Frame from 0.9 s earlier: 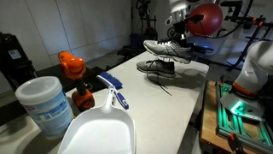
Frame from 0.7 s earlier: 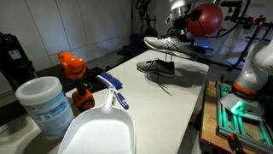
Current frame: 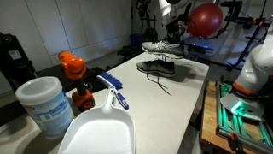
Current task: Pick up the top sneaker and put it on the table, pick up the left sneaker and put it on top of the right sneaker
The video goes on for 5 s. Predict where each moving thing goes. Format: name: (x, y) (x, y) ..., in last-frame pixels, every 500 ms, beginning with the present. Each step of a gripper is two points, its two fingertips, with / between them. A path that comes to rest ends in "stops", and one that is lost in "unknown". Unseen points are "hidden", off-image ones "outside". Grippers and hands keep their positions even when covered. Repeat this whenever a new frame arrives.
gray sneaker: (164, 49) (161, 53) (157, 53) (155, 55) stops
gripper: (180, 51)/(179, 51) (176, 55)/(175, 55) (171, 54)/(171, 55) (169, 56)/(168, 57) (167, 55)/(165, 57) (167, 54)/(164, 56) (167, 52)/(163, 55) (167, 49)/(163, 51) (167, 45)/(163, 46) (170, 39)/(165, 41) (171, 31)/(164, 35)

